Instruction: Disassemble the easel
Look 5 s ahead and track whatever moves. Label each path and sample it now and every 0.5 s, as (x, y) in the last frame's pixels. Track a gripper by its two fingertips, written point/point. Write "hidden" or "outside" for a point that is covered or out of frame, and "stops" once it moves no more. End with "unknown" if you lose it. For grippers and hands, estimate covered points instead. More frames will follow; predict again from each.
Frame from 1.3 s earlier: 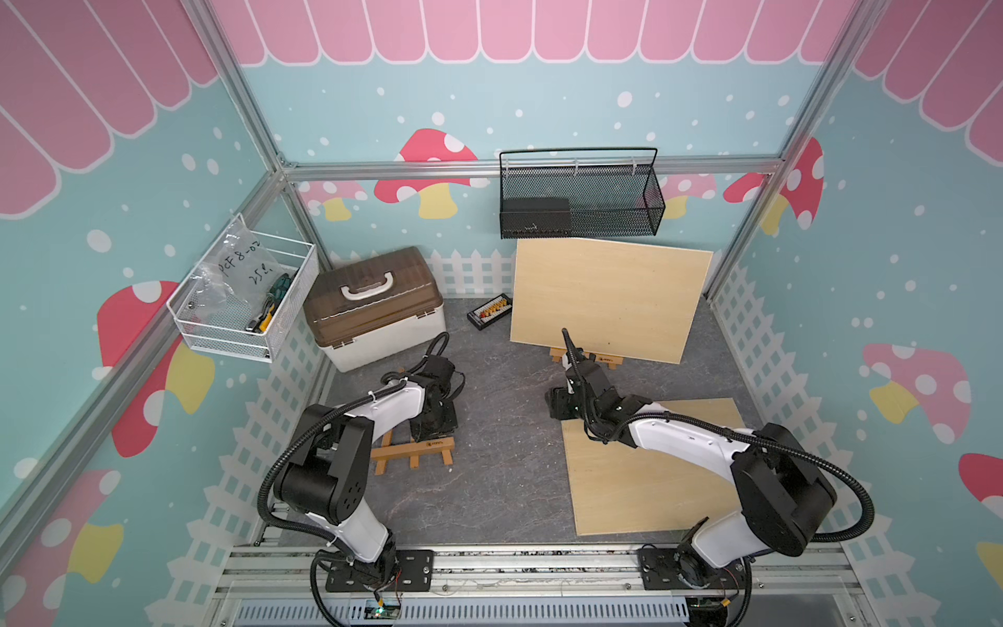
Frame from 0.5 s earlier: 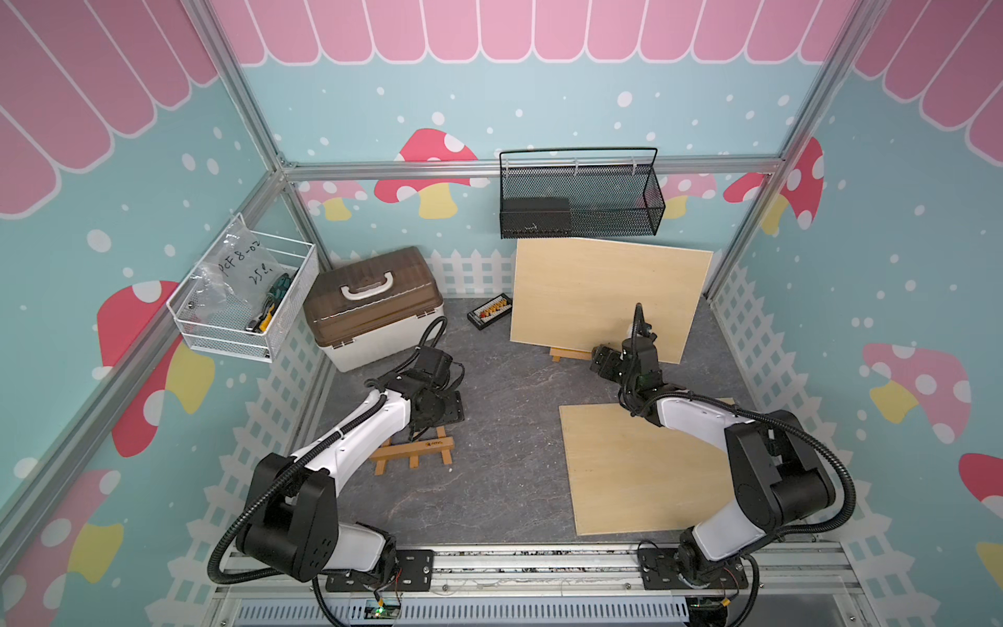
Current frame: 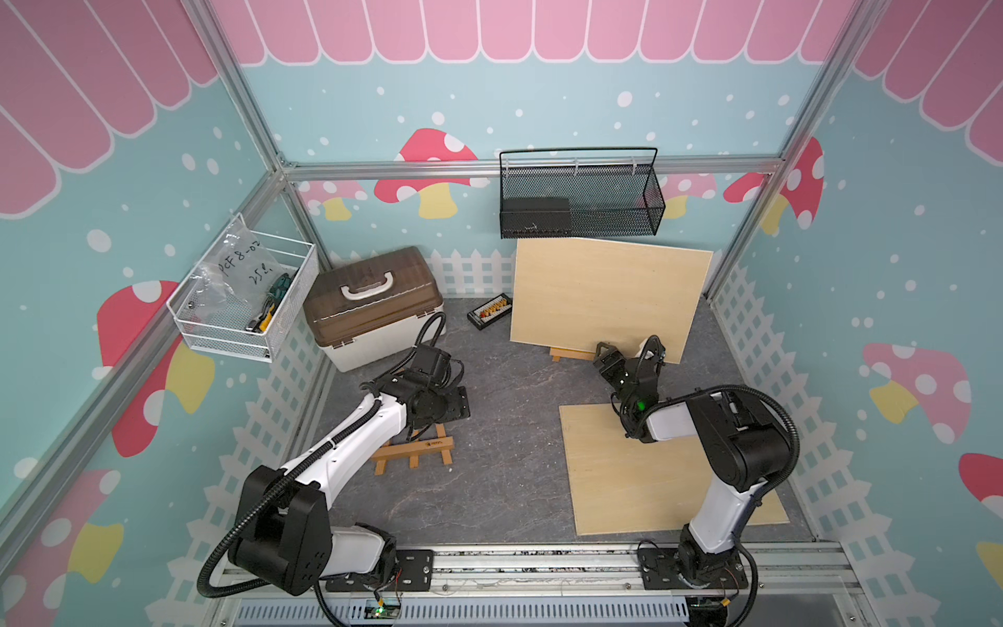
light plywood board: (605, 299) (605, 299) (605, 298) (605, 298) (605, 298) (607, 300) (607, 304) (597, 308) (561, 311) (531, 313) (523, 315)
small wooden easel: (589, 323) (589, 322) (589, 322) (589, 321) (589, 321) (590, 323) (590, 328) (580, 332) (551, 335) (528, 337) (523, 337)
robot's left gripper: (435, 415)/(467, 407) (436, 414)/(468, 407) (436, 412)/(467, 405) (433, 411)/(464, 403) (431, 412)/(463, 404) (432, 412)/(463, 404) (430, 411)/(462, 403) (430, 412)/(461, 403) (429, 411)/(461, 403) (425, 412)/(458, 403) (415, 411)/(448, 401)
robot's right gripper: (601, 344)/(618, 363) (605, 344)/(614, 363) (605, 345)/(610, 363) (606, 344)/(608, 358) (606, 349)/(607, 357) (606, 352)/(606, 359) (604, 363)/(604, 370) (598, 363)/(598, 370) (571, 362)/(571, 369) (548, 361)/(550, 368) (546, 359)/(549, 368)

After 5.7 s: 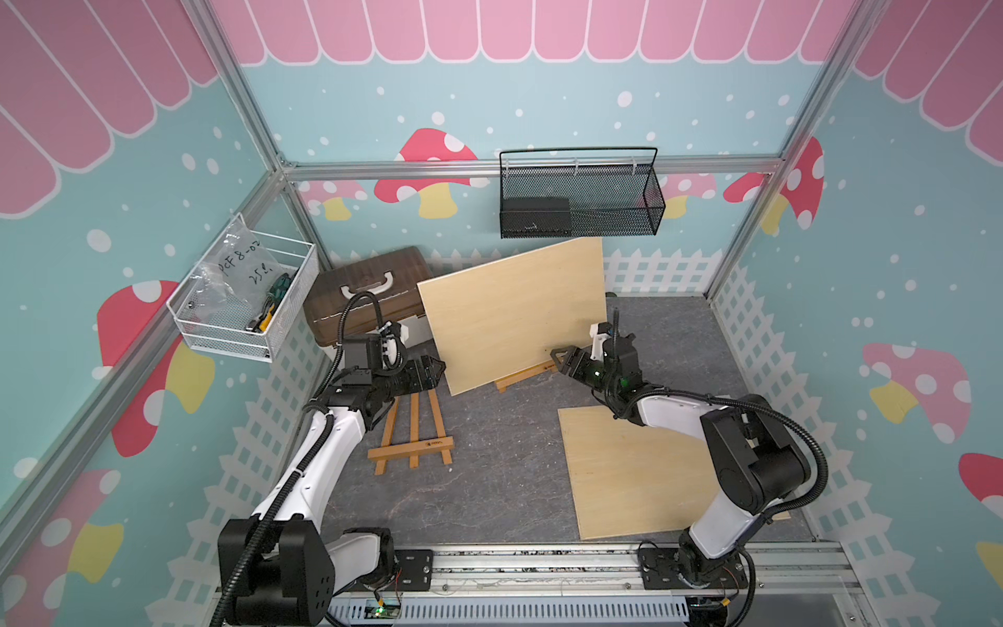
robot's left gripper: (416, 371)/(444, 366) (433, 354)/(450, 353) (443, 346)/(454, 347) (449, 338)/(453, 338) (450, 336)/(452, 337) (454, 337)/(456, 338) stops
robot's right gripper: (552, 353)/(570, 362) (559, 372)/(581, 376) (560, 380)/(583, 381) (561, 379)/(584, 378) (562, 373)/(585, 373) (569, 369)/(591, 369) (573, 354)/(597, 359) (580, 335)/(597, 349) (585, 330)/(595, 345) stops

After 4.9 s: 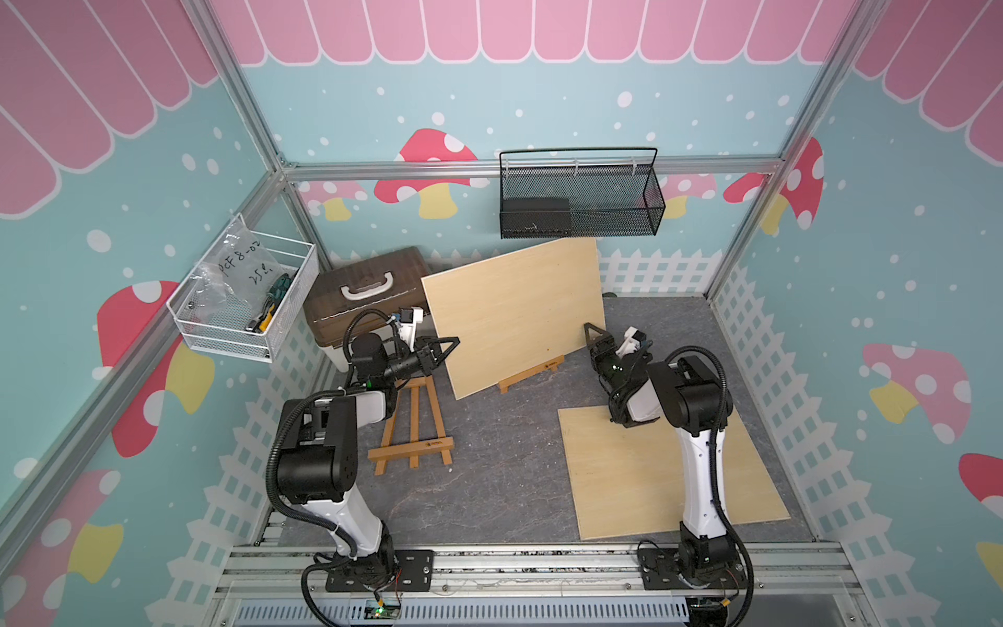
light plywood board: (522, 315) (526, 317) (531, 321) (533, 326) (536, 329) (540, 331) (552, 344) (571, 362) (575, 380) (568, 397) (562, 406)
robot's left gripper: (458, 340)/(458, 341) (461, 346)/(462, 347) (467, 355)/(468, 356) (467, 359)/(469, 360) (468, 360)/(469, 361) (470, 365)/(471, 366) (480, 381)/(482, 383) (502, 402)/(503, 403) (510, 425)/(511, 426) (506, 442)/(508, 442) (502, 447)/(503, 448)
robot's right gripper: (588, 324)/(591, 339) (591, 320)/(594, 336) (593, 333)/(597, 349) (593, 339)/(598, 356) (594, 336)/(599, 353) (599, 341)/(603, 358) (614, 358)/(618, 375) (627, 375)/(633, 392) (630, 396)/(637, 413) (621, 414)/(632, 434) (610, 425)/(629, 444)

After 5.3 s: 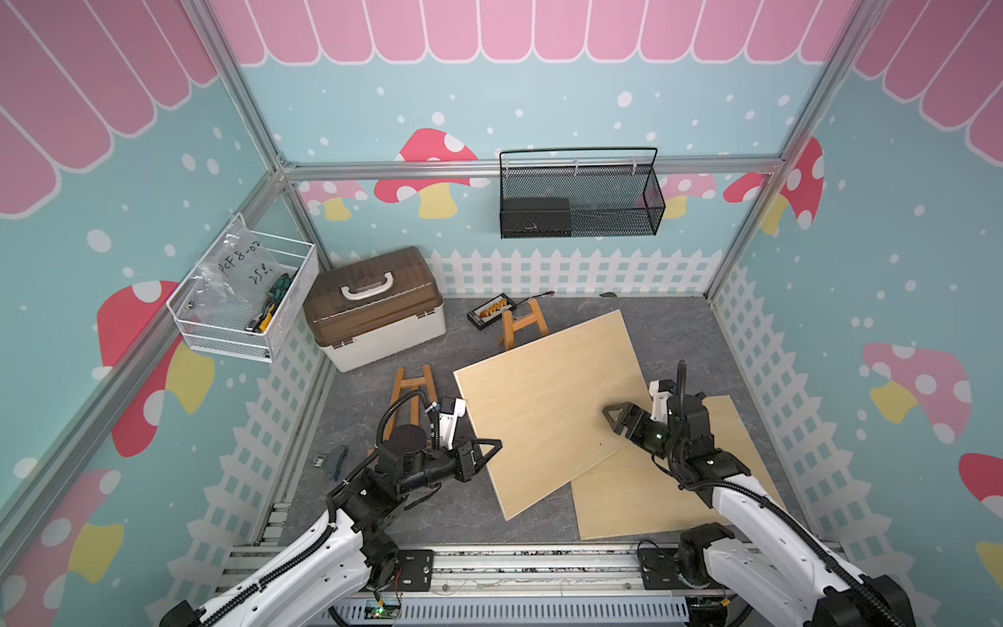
light plywood board: (559, 404) (559, 404) (557, 405) (555, 406) (563, 422) (573, 434) (592, 444) (615, 453) (641, 459) (663, 462) (670, 463)
robot's left gripper: (498, 445)/(500, 446) (498, 443)/(500, 443) (496, 441)/(498, 441) (494, 441)/(495, 441) (495, 450)/(497, 450) (500, 457)/(501, 457) (509, 457)/(511, 457) (532, 468)/(534, 467) (562, 472)/(564, 471) (587, 472)/(589, 471) (593, 477)/(595, 476)
robot's right gripper: (604, 410)/(627, 425) (627, 366)/(656, 377) (624, 349)/(647, 355) (610, 363)/(630, 367) (622, 380)/(644, 383) (631, 394)/(657, 404) (636, 380)/(663, 392) (634, 383)/(659, 395) (626, 387)/(649, 399) stops

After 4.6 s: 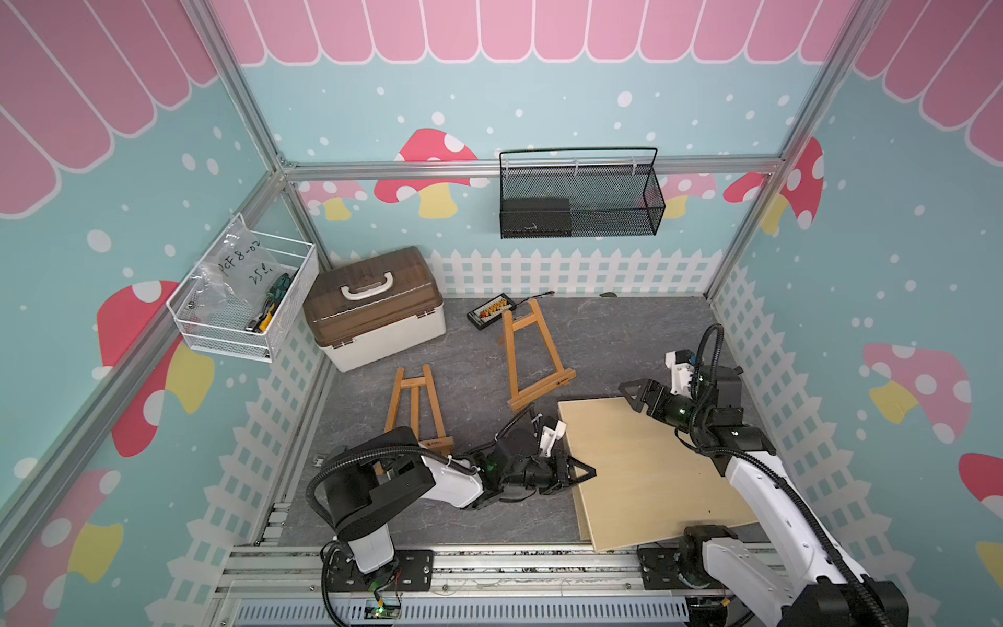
robot's left gripper: (592, 476)/(594, 475) (593, 477)/(594, 476) (596, 469)/(598, 468) (586, 467)/(590, 465) (575, 469)/(587, 464) (575, 466)/(593, 461) (572, 464)/(601, 459) (563, 467)/(598, 464) (554, 456)/(589, 456) (497, 437)/(531, 431) (462, 422)/(494, 412)
robot's right gripper: (620, 386)/(643, 397) (620, 386)/(642, 396) (620, 385)/(642, 396) (621, 381)/(642, 392) (621, 379)/(643, 391) (622, 377)/(643, 389) (621, 376)/(642, 387) (622, 375)/(643, 387) (618, 378)/(640, 389) (584, 379)/(613, 380) (552, 365)/(577, 354)

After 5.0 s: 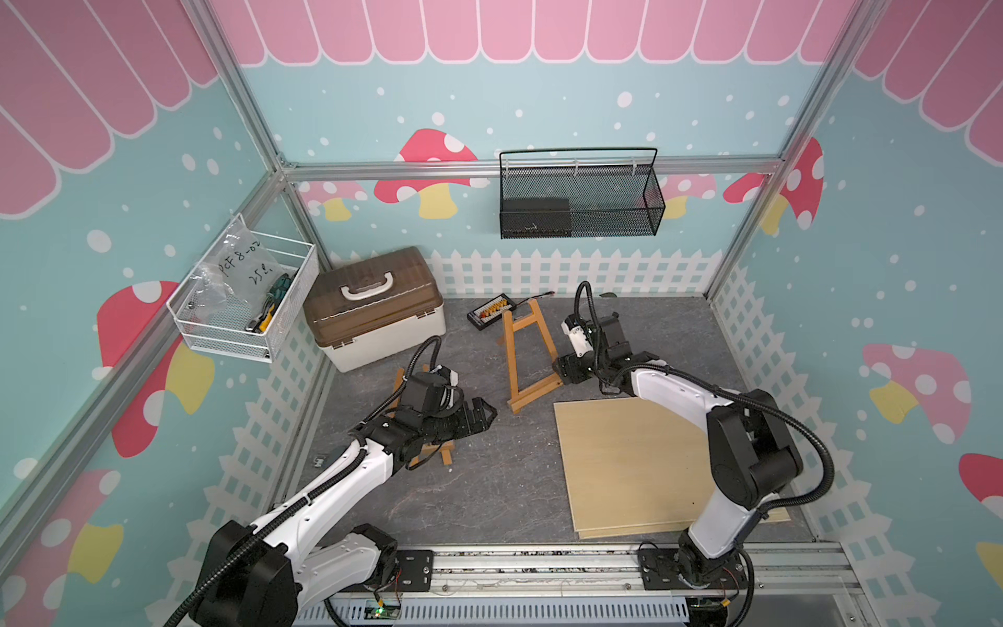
small wooden easel: (531, 354) (527, 354) (523, 353) (524, 347) (526, 340) (524, 338) (515, 350) (509, 356) (514, 373) (518, 407) (518, 416)
robot's left gripper: (463, 423)/(495, 413) (451, 415)/(481, 403) (449, 408)/(479, 397) (449, 411)/(479, 400) (444, 406)/(473, 393) (447, 388)/(470, 373) (463, 368)/(476, 358) (488, 360)/(496, 355) (509, 385)/(515, 382) (514, 421)/(519, 417) (512, 434)/(517, 431)
robot's right gripper: (554, 366)/(579, 355) (545, 366)/(560, 357) (536, 357)/(546, 349) (537, 354)/(543, 350) (543, 344)/(548, 340) (540, 345)/(547, 340) (530, 360)/(537, 354) (525, 361)/(531, 356) (529, 382)/(536, 377) (533, 417)/(539, 413) (535, 429)/(542, 425)

